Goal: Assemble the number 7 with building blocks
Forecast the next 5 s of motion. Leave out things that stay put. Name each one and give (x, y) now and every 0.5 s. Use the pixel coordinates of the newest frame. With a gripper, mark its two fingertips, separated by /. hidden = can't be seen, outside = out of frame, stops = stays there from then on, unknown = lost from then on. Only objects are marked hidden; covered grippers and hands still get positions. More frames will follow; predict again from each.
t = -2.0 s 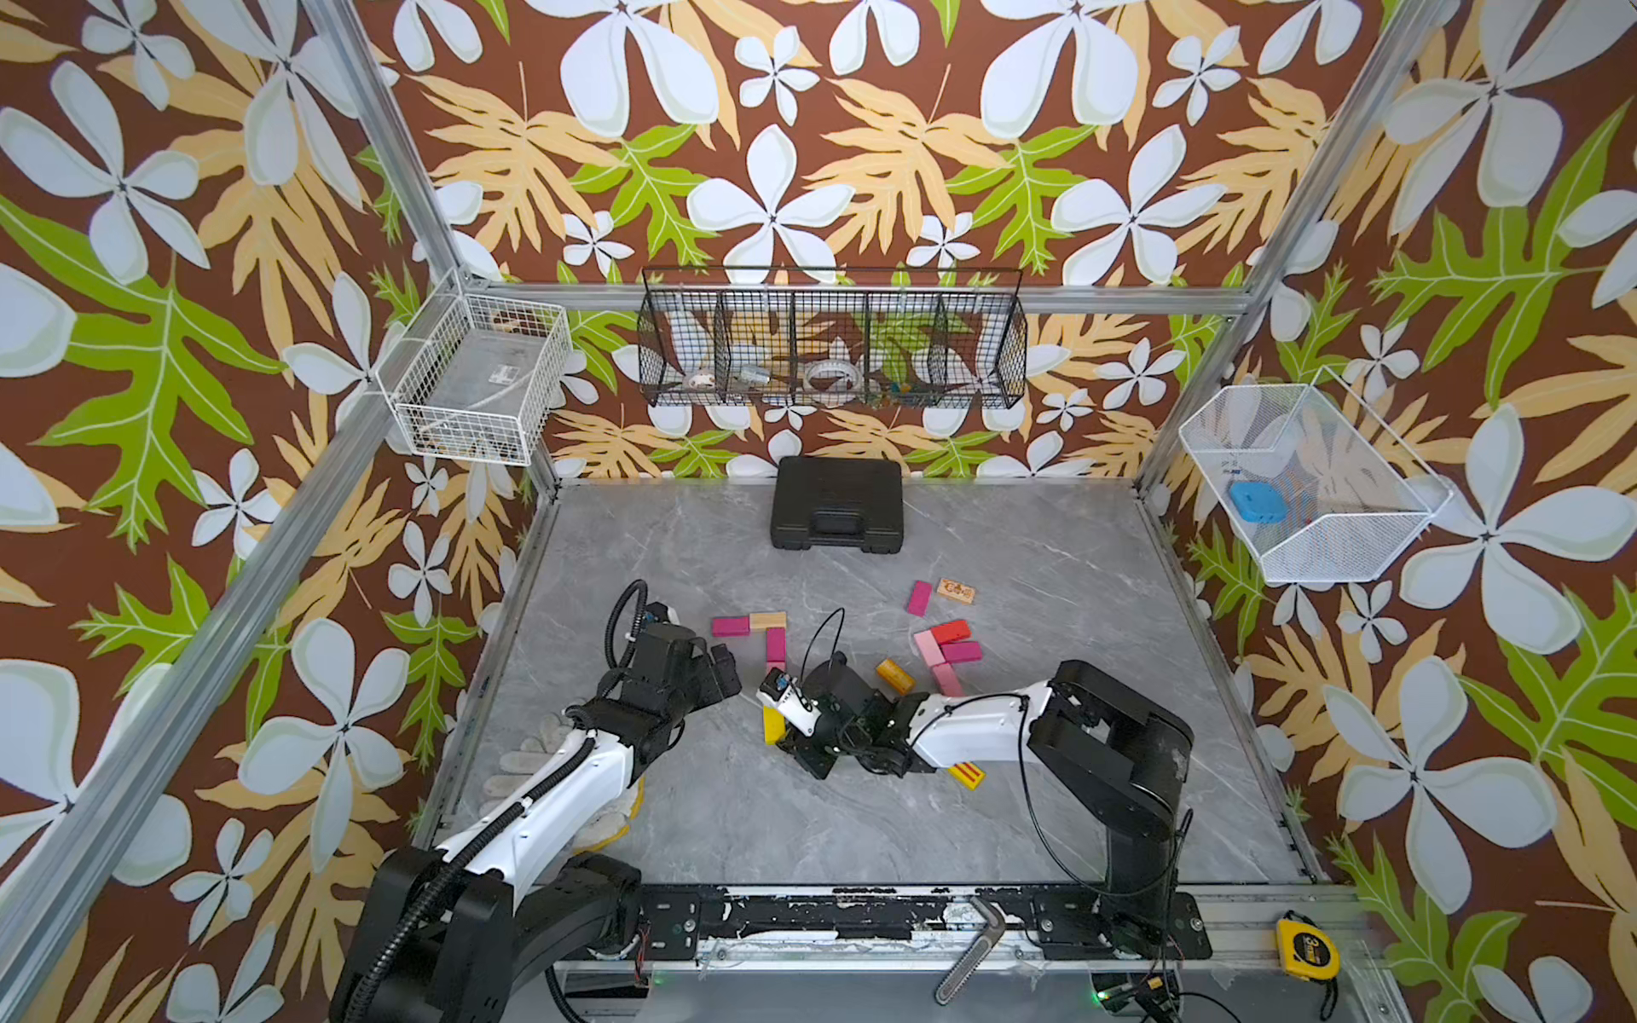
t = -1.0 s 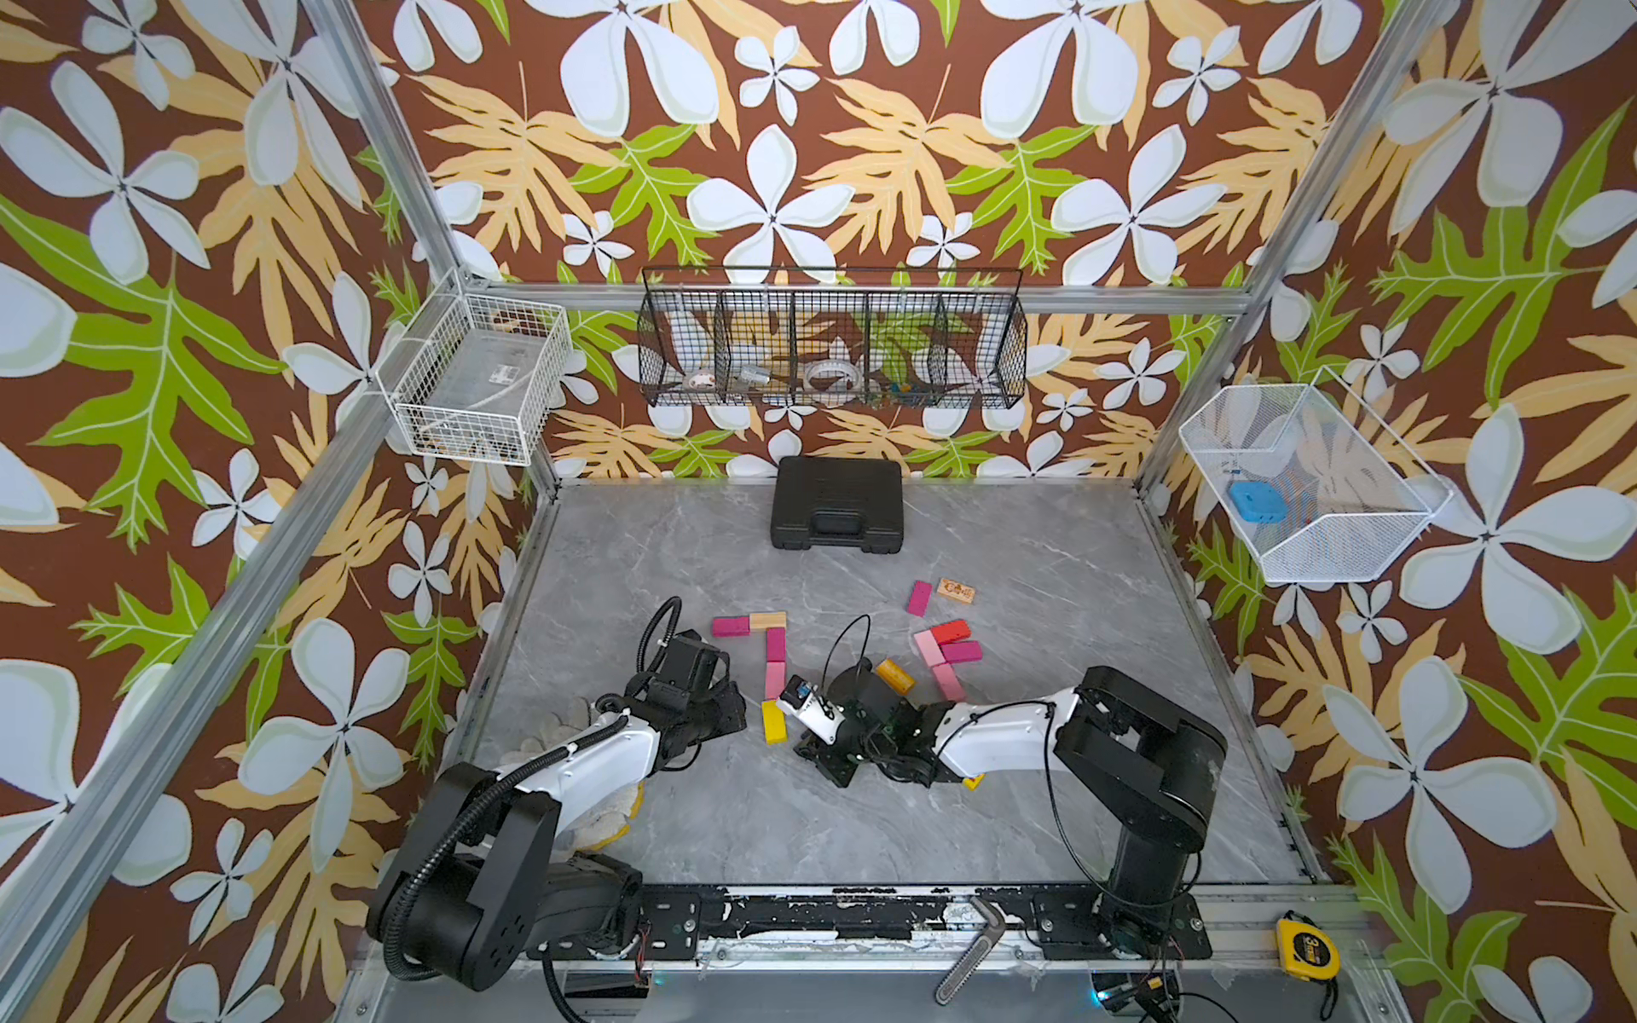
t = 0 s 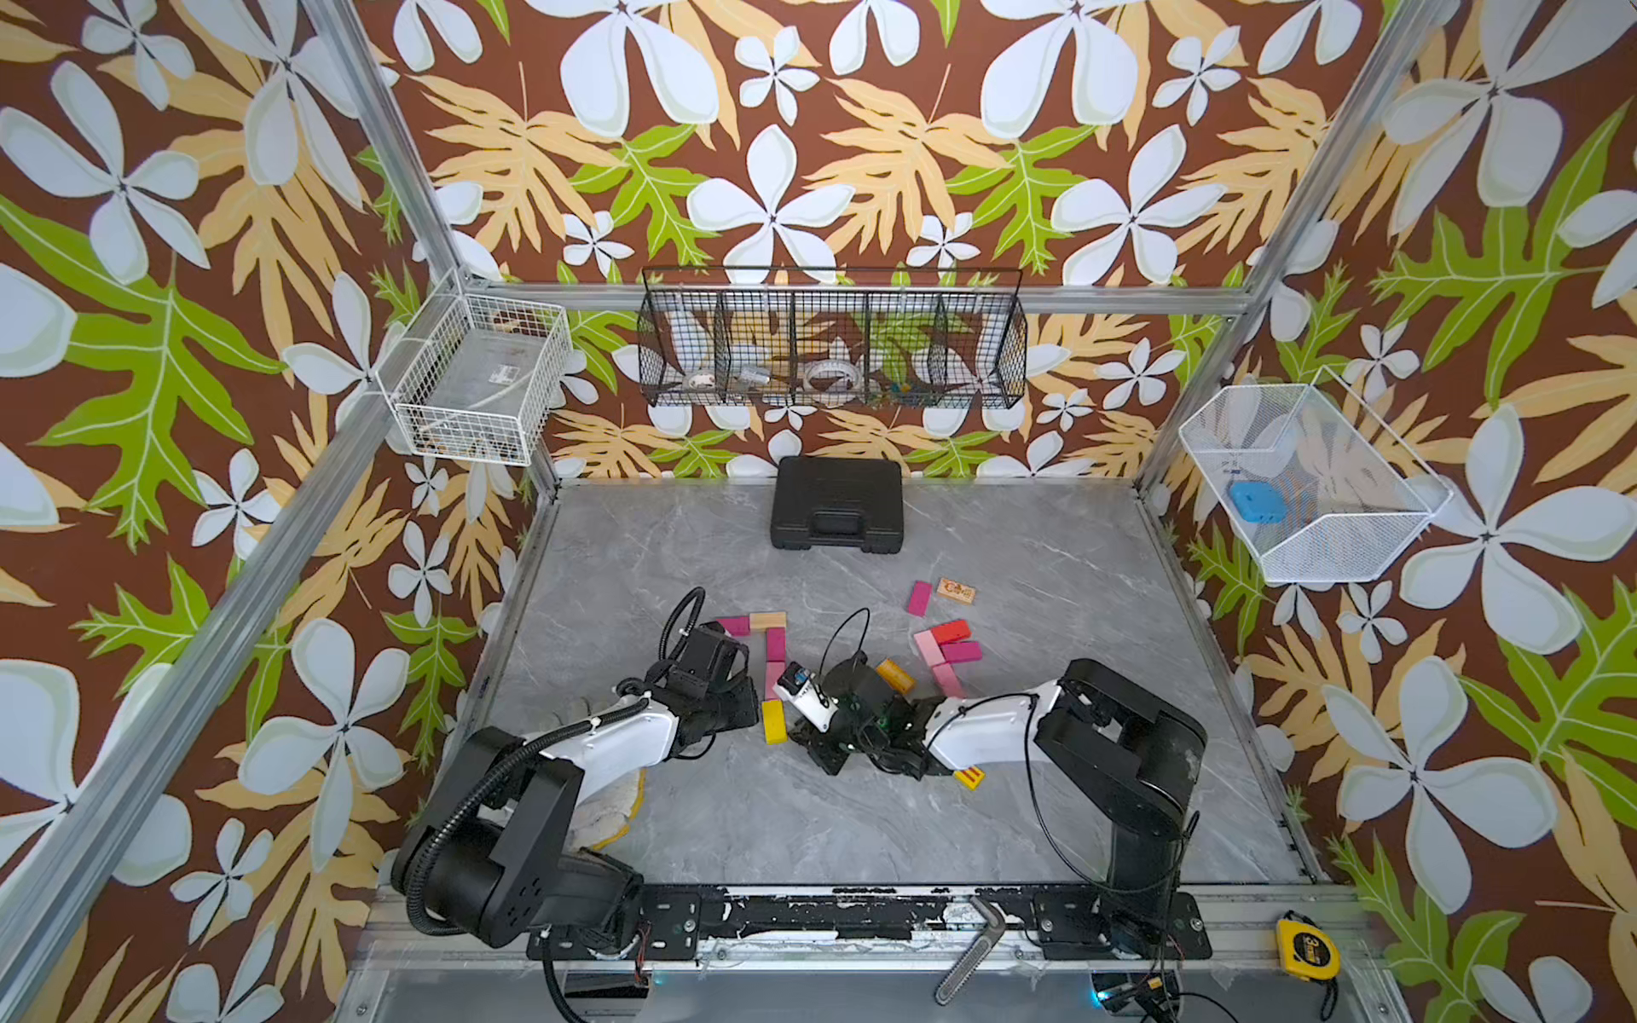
robot's left gripper: (735, 708)/(757, 703) (738, 705)/(761, 701) (738, 704)/(762, 700) (720, 710)/(748, 705) (702, 709)/(736, 700) (702, 707)/(736, 698) (702, 706)/(736, 697) (702, 706)/(736, 697) (702, 706)/(736, 697) (693, 682)/(727, 671) (680, 645)/(710, 633)
robot's right gripper: (791, 735)/(797, 727) (790, 735)/(796, 727) (788, 736)/(794, 728) (798, 746)/(805, 736) (784, 758)/(795, 740) (781, 746)/(792, 729) (780, 741)/(792, 725) (781, 737)/(793, 721) (779, 735)/(791, 719) (801, 726)/(813, 710) (807, 668)/(820, 655)

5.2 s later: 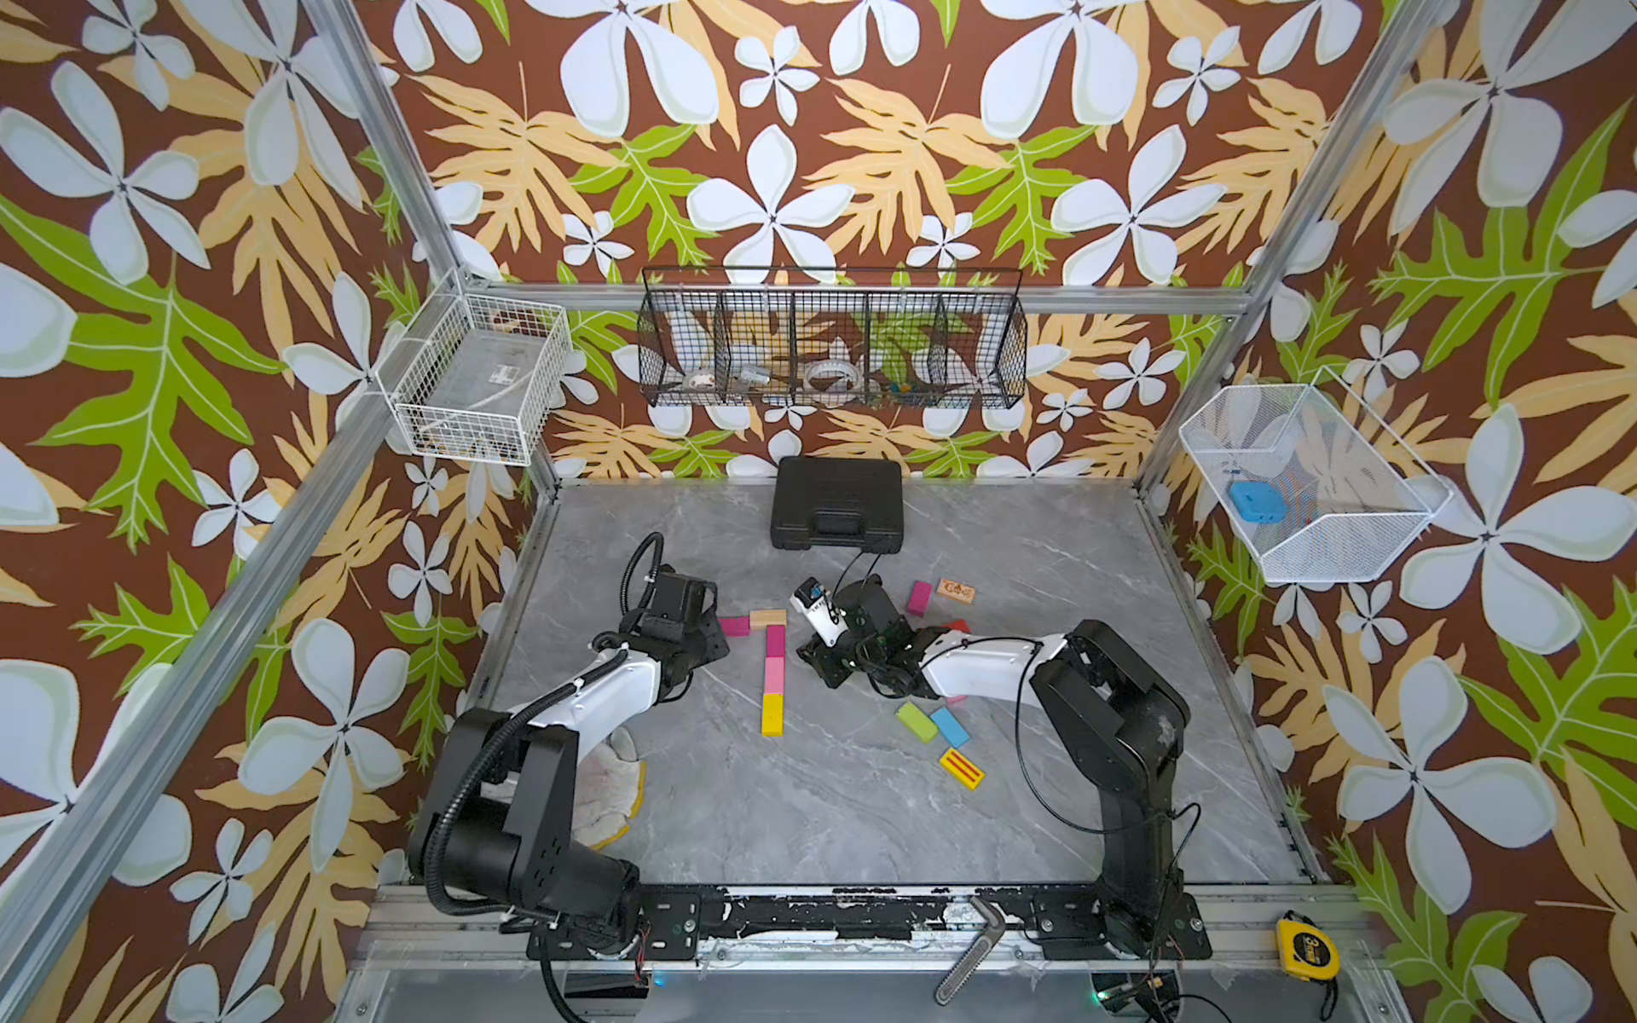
robot's right gripper: (800, 651)/(813, 639) (810, 650)/(823, 638) (814, 653)/(828, 641) (819, 654)/(832, 642) (816, 650)/(829, 638) (817, 650)/(830, 638) (816, 649)/(830, 637) (814, 646)/(827, 635) (780, 615)/(789, 606) (761, 605)/(769, 597) (772, 600)/(781, 592)

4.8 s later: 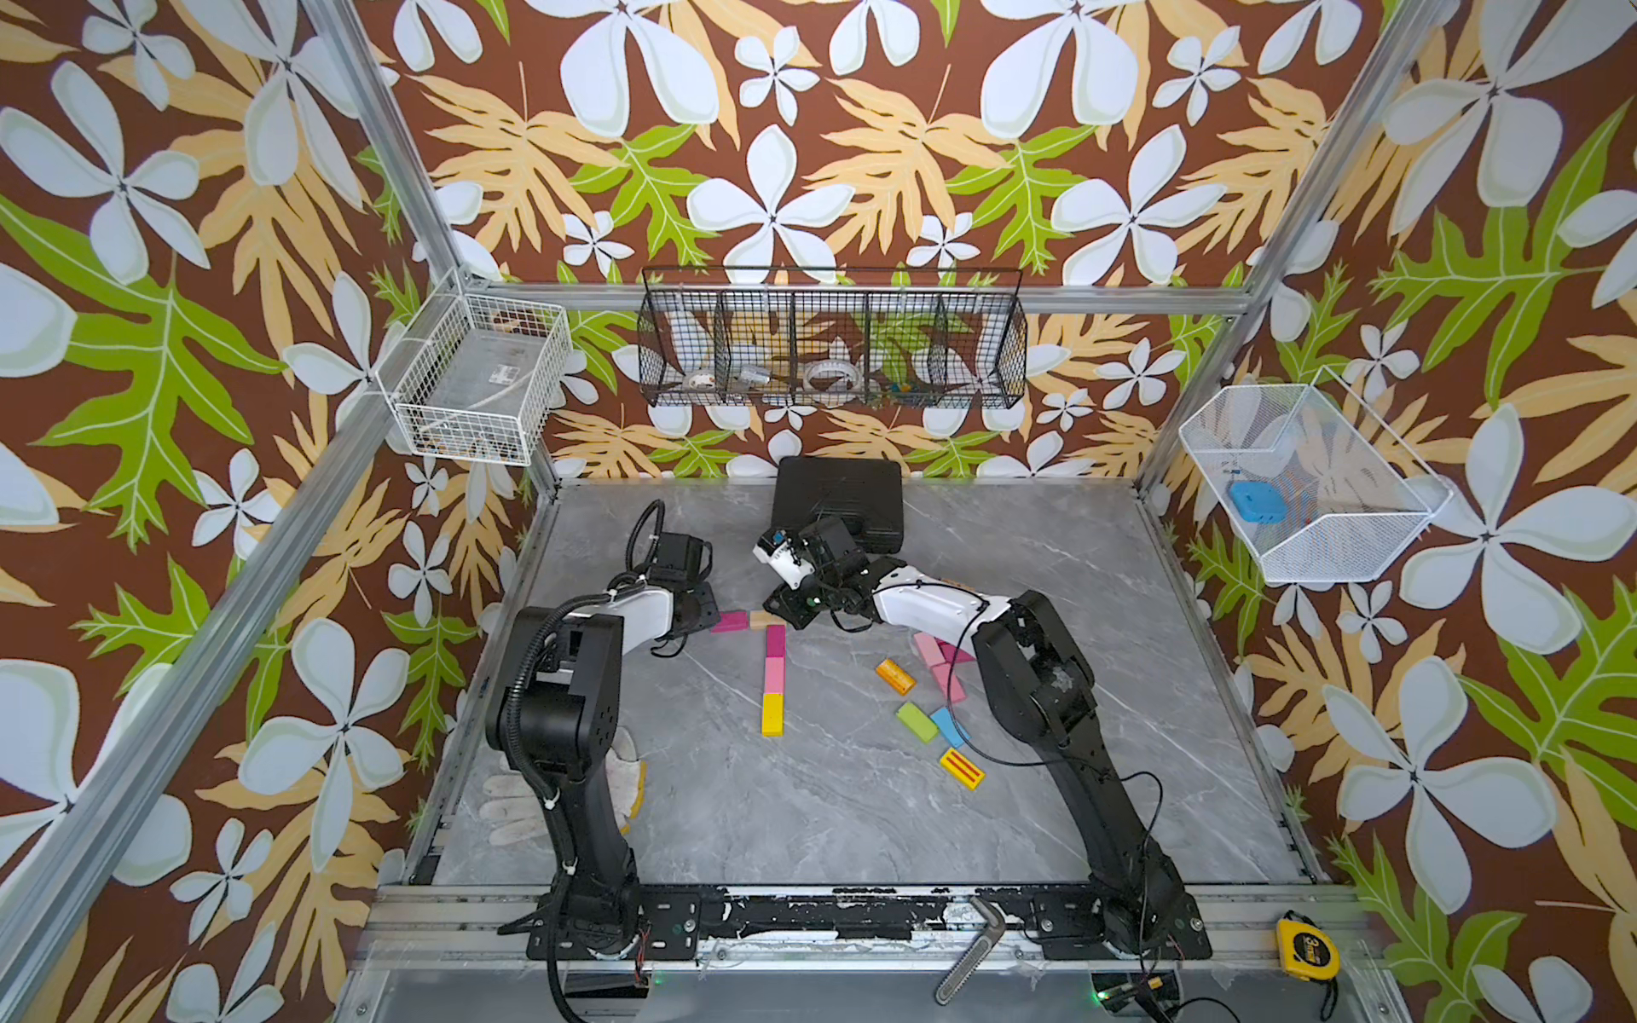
robot's right gripper: (765, 605)/(773, 597) (789, 603)/(798, 596) (804, 611)/(814, 604) (807, 615)/(817, 608) (807, 614)/(816, 608) (805, 611)/(815, 605) (804, 612)/(814, 606) (803, 616)/(813, 609) (794, 620)/(804, 613) stops

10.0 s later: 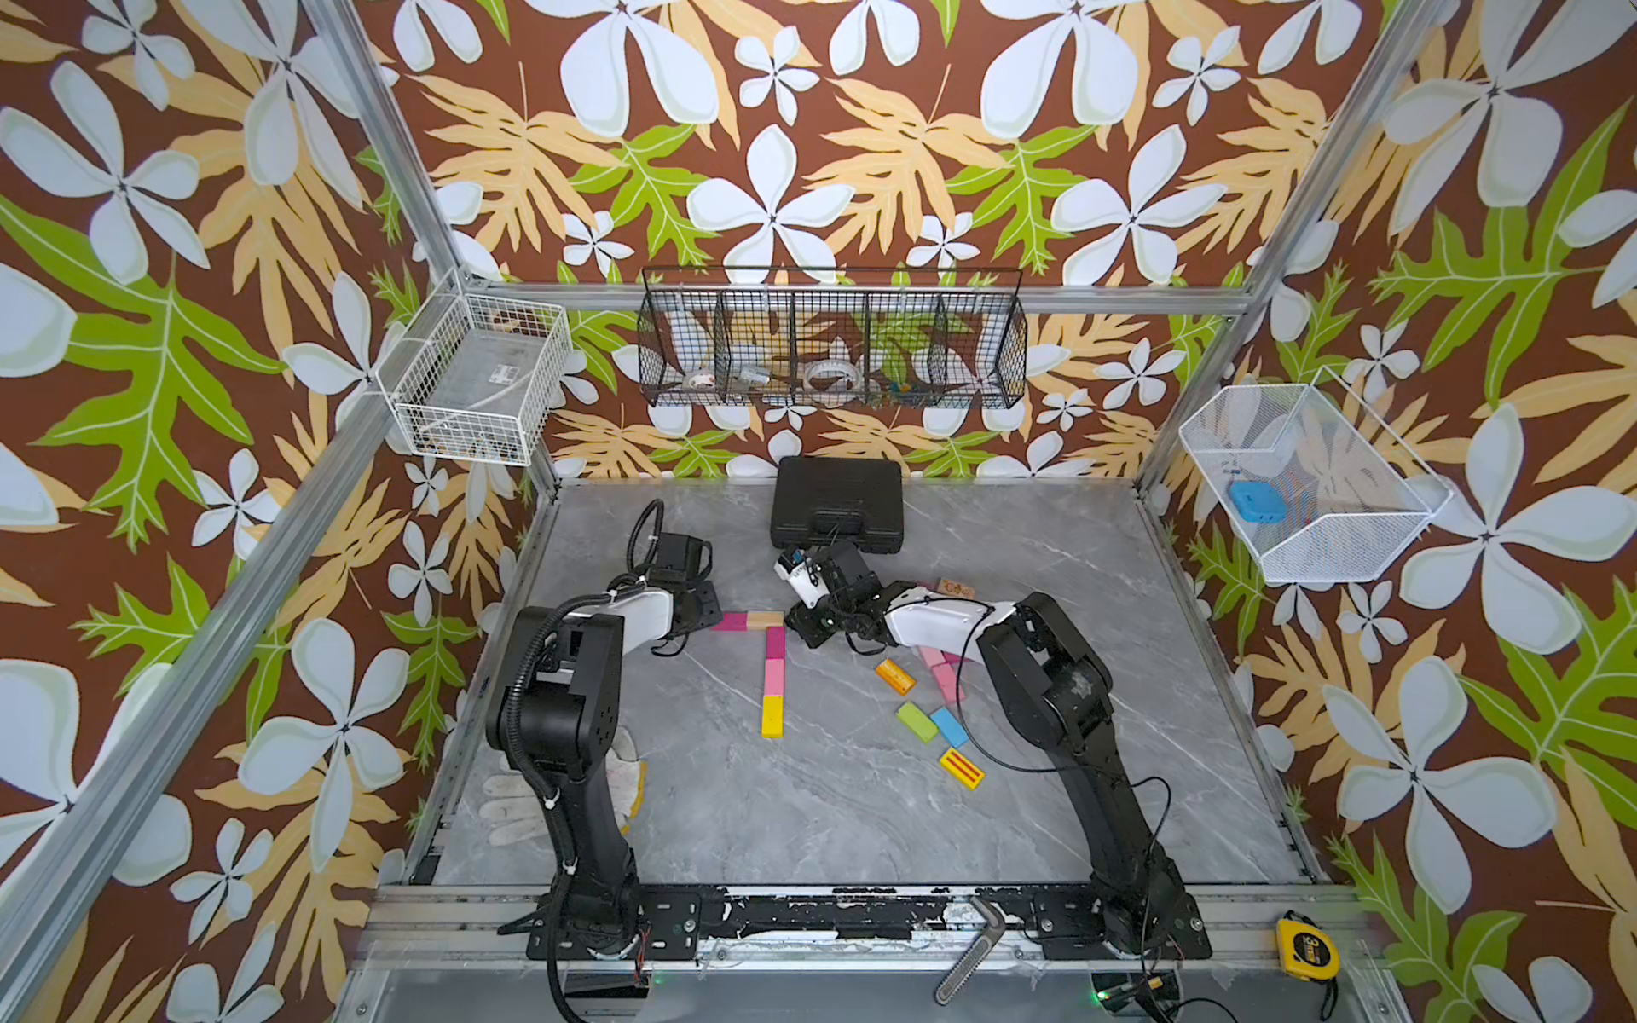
robot's left gripper: (688, 618)/(710, 611) (689, 618)/(711, 611) (689, 618)/(712, 611) (689, 619)/(712, 612) (685, 621)/(707, 614) (671, 615)/(700, 605) (699, 600)/(755, 584) (743, 602)/(800, 599) stops
robot's right gripper: (785, 623)/(795, 616) (786, 623)/(796, 616) (787, 623)/(796, 616) (787, 624)/(797, 616) (792, 623)/(802, 616) (812, 625)/(825, 615) (847, 604)/(893, 583) (887, 590)/(931, 588) (902, 596)/(929, 596) (897, 602)/(914, 597) (852, 633)/(860, 618)

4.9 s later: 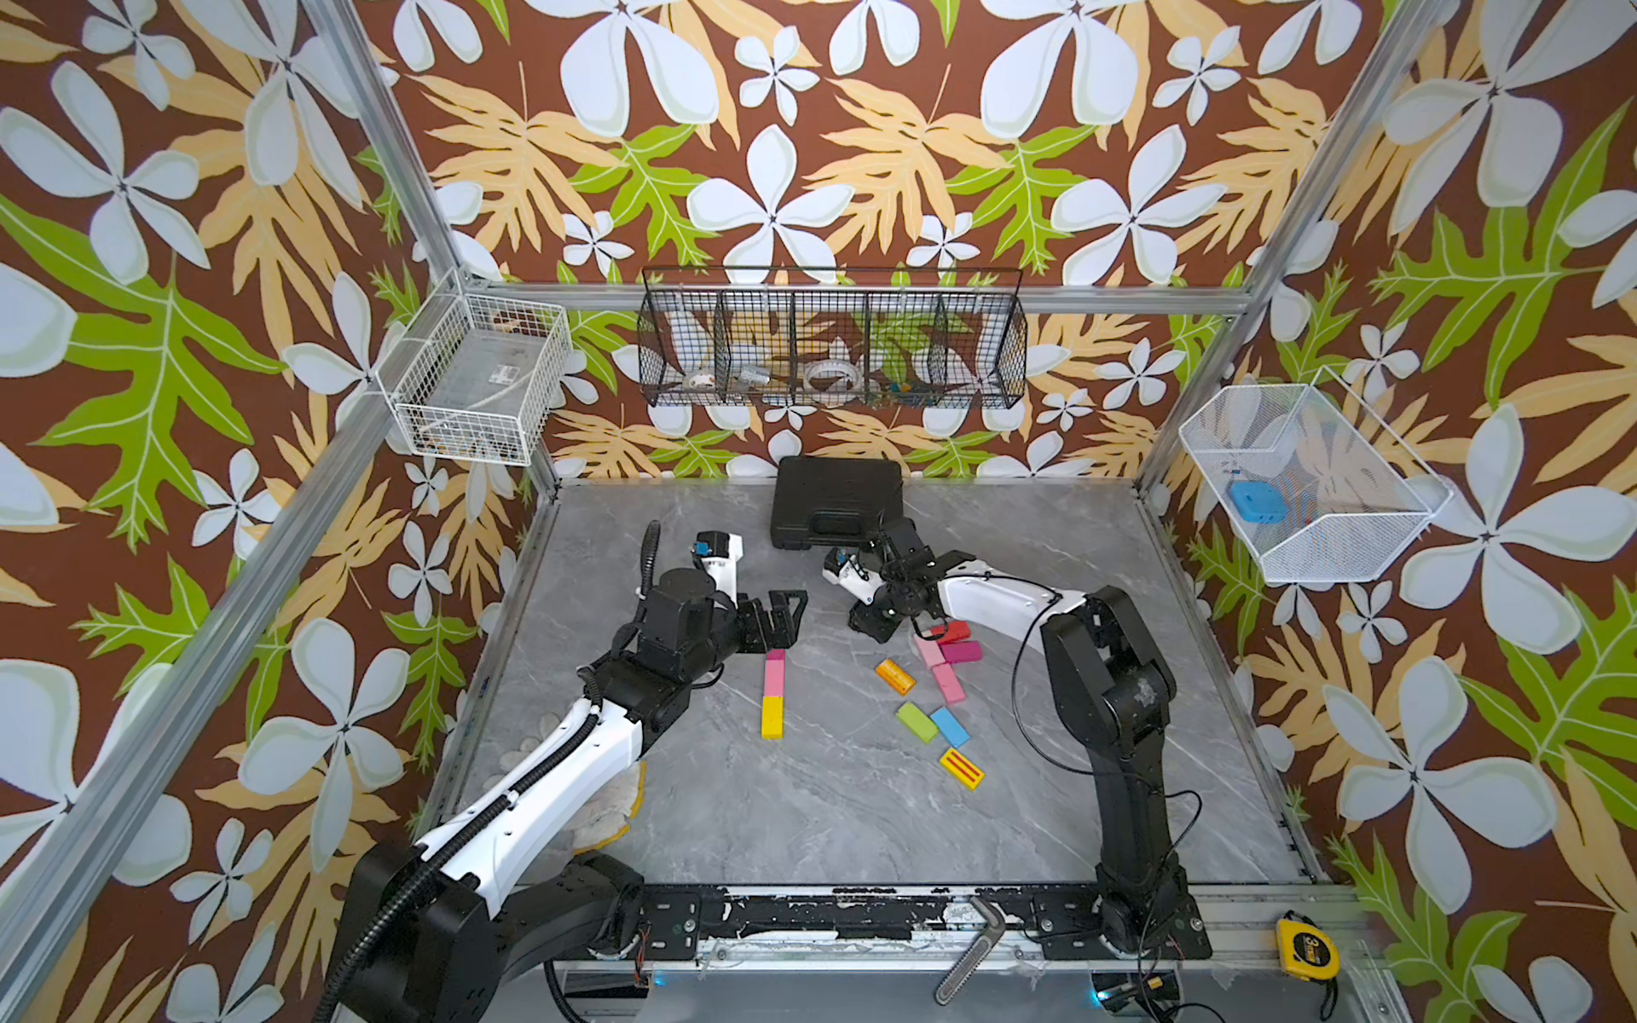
magenta block: hidden hidden (879, 607) (855, 619) (843, 621) (836, 621) stops
orange block: (893, 675) (893, 675) (893, 675) (893, 675) (893, 675) (893, 675) (893, 675) (893, 675) (893, 674) (890, 665) (879, 631)
robot's left gripper: (749, 598)/(805, 596) (739, 594)/(797, 592) (731, 601)/(789, 600) (724, 606)/(784, 604) (721, 607)/(781, 606) (719, 606)/(780, 605) (716, 603)/(777, 602) (724, 602)/(783, 603) (749, 606)/(804, 611) stops
robot's right gripper: (852, 625)/(862, 612) (856, 613)/(866, 591) (869, 614)/(877, 598) (850, 629)/(853, 616) (833, 631)/(833, 618) (826, 632)/(825, 615) (831, 618)/(834, 588) (871, 667)/(886, 634) (887, 689)/(902, 665) (883, 672)/(889, 660) (879, 634)/(882, 622)

